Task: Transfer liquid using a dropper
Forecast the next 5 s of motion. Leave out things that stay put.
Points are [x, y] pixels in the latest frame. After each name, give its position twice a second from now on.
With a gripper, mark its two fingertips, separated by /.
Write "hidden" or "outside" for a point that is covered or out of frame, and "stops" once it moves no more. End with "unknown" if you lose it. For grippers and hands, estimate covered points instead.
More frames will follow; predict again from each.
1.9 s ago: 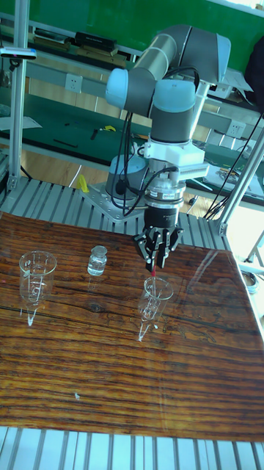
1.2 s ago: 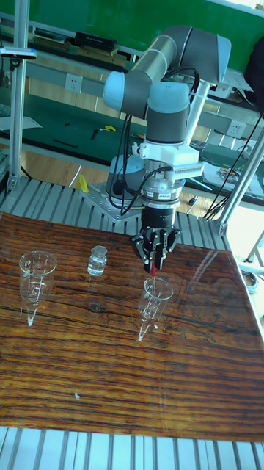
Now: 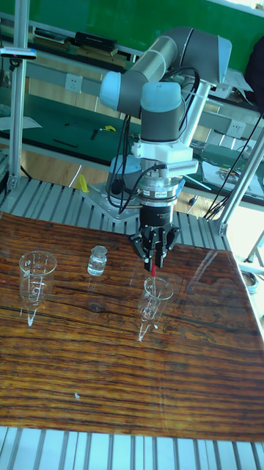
glass dropper with red bulb: [154, 283] [154, 283] [154, 283] [154, 283] [154, 283] [154, 283] [155, 283] [155, 283] [156, 282] [156, 278] [156, 275]
black two-finger gripper: [148, 270]/[159, 267] [148, 272]/[159, 269] [148, 273]/[160, 270] [149, 273]/[159, 270] [150, 273]/[159, 271] [150, 273]/[159, 271] [151, 273]/[158, 271] [152, 273]/[158, 271] [153, 271]/[158, 270] [154, 268]/[158, 267] [155, 264]/[158, 263]

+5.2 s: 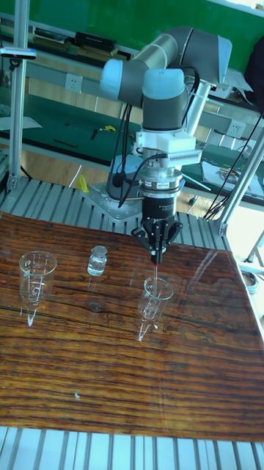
glass dropper with red bulb: [156, 274] [157, 272] [159, 270] [159, 269] [159, 269] [160, 268] [161, 268] [161, 268] stops
black two-finger gripper: [155, 263]/[158, 262] [157, 261]/[160, 260] [159, 260]/[162, 259] [159, 259]/[163, 258] [160, 258]/[163, 257] [161, 257]/[164, 257] [162, 258]/[165, 257] [163, 258]/[166, 257] stops

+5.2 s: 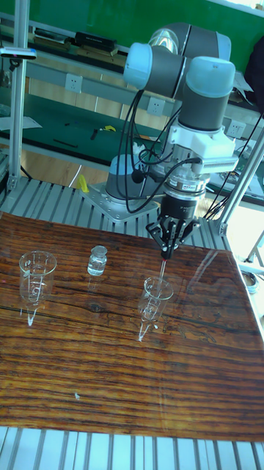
glass dropper with red bulb: [163, 269] [164, 267] [164, 266] [164, 267] [164, 269] [162, 272] [160, 276] [158, 280] [158, 282] stops
black two-finger gripper: [165, 259]/[168, 258] [166, 257]/[169, 256] [167, 255]/[170, 255] [167, 256]/[170, 255] [166, 259]/[170, 258] [164, 262]/[168, 262] [162, 267]/[165, 266] [159, 271]/[163, 270] [159, 272]/[163, 272] stops

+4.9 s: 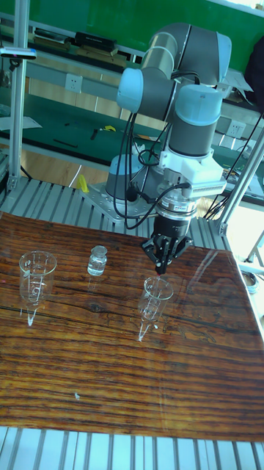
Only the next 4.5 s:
glass dropper with red bulb: [158, 283] [158, 283] [159, 283] [158, 283] [157, 283] [155, 284] [152, 285] [149, 286] stops
black two-finger gripper: [159, 274]/[163, 273] [159, 274]/[164, 272] [159, 274]/[165, 272] [158, 274]/[166, 271] [156, 274]/[166, 271] [156, 273]/[167, 270] [157, 272]/[170, 268] [160, 270]/[173, 266] [168, 266]/[176, 264] [176, 263]/[179, 263]

